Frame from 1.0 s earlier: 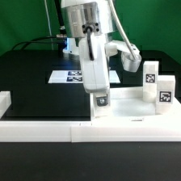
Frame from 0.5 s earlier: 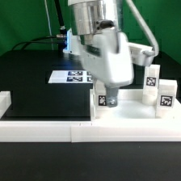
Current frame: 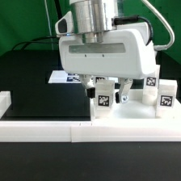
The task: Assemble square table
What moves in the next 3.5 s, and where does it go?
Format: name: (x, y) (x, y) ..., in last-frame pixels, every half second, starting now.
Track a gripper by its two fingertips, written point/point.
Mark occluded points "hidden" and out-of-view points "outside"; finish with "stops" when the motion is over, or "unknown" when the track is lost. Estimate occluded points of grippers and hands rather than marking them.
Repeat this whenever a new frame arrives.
gripper: (93, 97)/(119, 101) (89, 99)/(125, 98) (97, 99)/(112, 99) (99, 96)/(106, 100) (102, 95)/(100, 101) (104, 94)/(100, 100) (113, 80)/(105, 90) (121, 59)/(115, 67)

